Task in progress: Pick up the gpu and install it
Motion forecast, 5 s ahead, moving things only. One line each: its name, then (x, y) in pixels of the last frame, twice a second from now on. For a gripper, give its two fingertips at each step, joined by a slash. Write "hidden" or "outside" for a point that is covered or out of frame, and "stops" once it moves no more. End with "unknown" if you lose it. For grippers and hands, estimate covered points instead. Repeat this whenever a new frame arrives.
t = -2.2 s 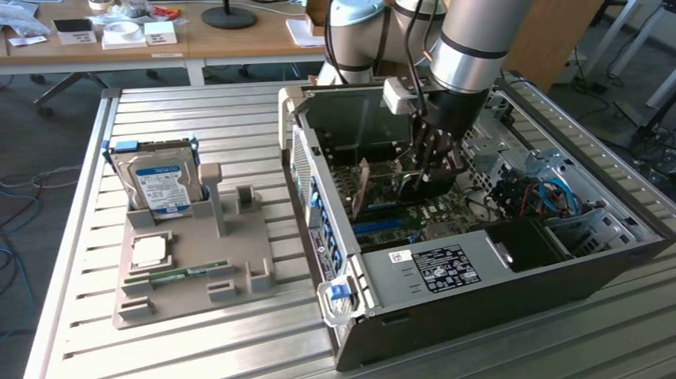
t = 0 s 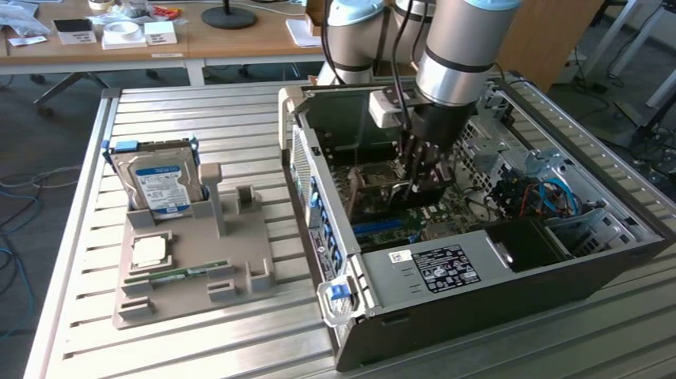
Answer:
black graphics card: (398, 197) (396, 198) (394, 199) (393, 200) (391, 201) (390, 202) stops
gripper: (408, 188)/(412, 196) (405, 188)/(409, 197) (403, 189)/(407, 197) (401, 189)/(405, 198) (400, 190)/(404, 199) (398, 193)/(402, 201) stops

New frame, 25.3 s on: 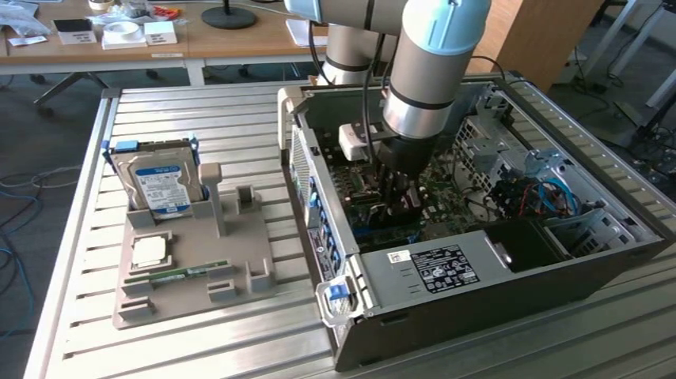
gripper: (383, 210)/(387, 218) (383, 210)/(387, 218) (382, 210)/(387, 219) (381, 207)/(388, 221) (382, 205)/(389, 220) (383, 200)/(390, 215) (385, 194)/(393, 208) (387, 185)/(395, 200) (390, 178)/(398, 193) (392, 172)/(400, 187) (394, 164)/(402, 179)

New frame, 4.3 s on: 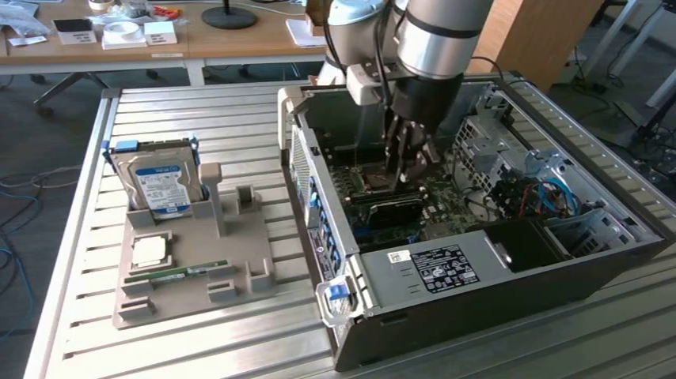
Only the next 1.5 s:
gripper: (391, 174)/(399, 190) (393, 167)/(401, 183) (395, 162)/(403, 177) (395, 161)/(403, 177)

